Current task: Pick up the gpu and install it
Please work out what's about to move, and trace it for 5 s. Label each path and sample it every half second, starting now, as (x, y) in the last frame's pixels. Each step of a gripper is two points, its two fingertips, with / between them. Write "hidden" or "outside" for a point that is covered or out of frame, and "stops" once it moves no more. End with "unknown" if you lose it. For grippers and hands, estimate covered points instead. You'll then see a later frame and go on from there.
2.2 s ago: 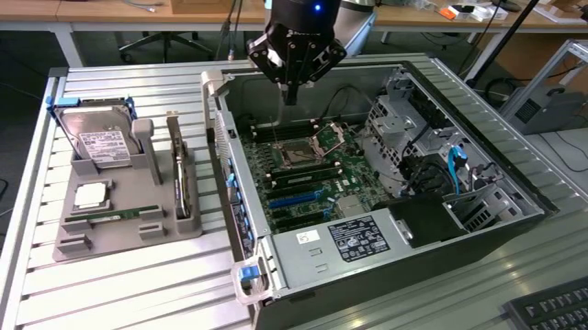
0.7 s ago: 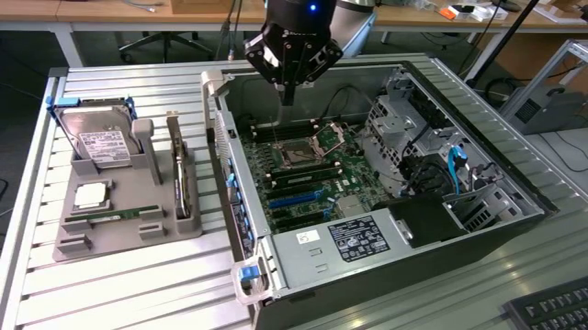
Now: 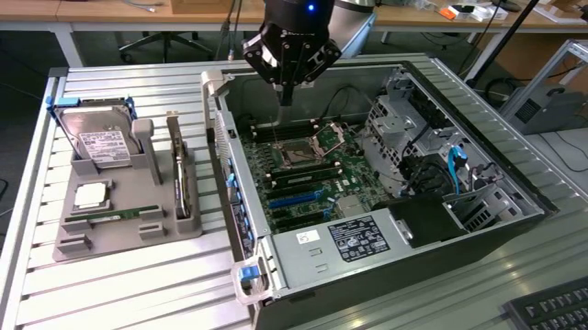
gripper: (284, 101)/(283, 101) (282, 101)/(282, 101) (281, 101)/(281, 101) (280, 101)/(279, 101) (278, 101)/(278, 101) (276, 102)/(276, 102) (275, 102)/(275, 102) (274, 102)/(274, 102) stops

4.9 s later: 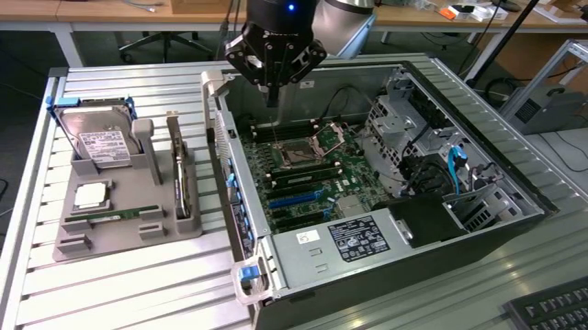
gripper: (270, 102)/(270, 102) (269, 102)/(268, 102) (268, 102)/(267, 103) (266, 103)/(266, 103) (265, 103)/(265, 103) (264, 103)/(263, 103) (262, 103)/(262, 103) (260, 103)/(260, 103) stops

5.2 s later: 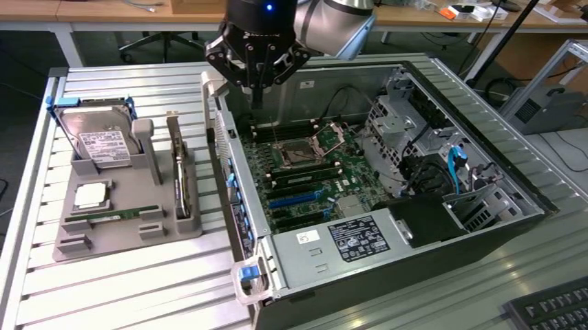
gripper: (255, 104)/(255, 104) (254, 104)/(253, 104) (252, 104)/(252, 104) (250, 104)/(250, 104) (249, 105)/(248, 105) (247, 105)/(247, 105) (245, 105)/(245, 105) (243, 105)/(243, 105) (241, 105)/(241, 105) stops

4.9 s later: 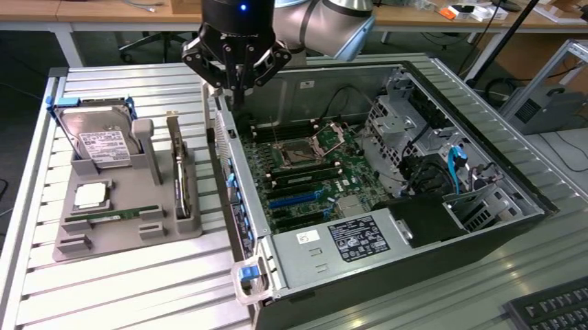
gripper: (237, 106)/(237, 106) (235, 106)/(235, 106) (233, 106)/(233, 106) (231, 106)/(230, 107) (229, 107)/(229, 107) (226, 107)/(225, 107) (224, 107)/(224, 107) (222, 107)/(222, 107) (220, 108)/(220, 108) stops

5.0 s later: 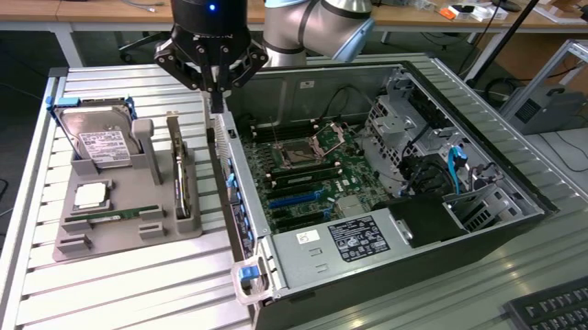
gripper: (217, 108)/(216, 108) (215, 108)/(215, 108) (213, 108)/(213, 108) (211, 108)/(211, 109) (210, 109)/(209, 109) (207, 109)/(207, 109) (205, 109)/(205, 109) (203, 109)/(202, 109) (200, 110)/(200, 110) stops

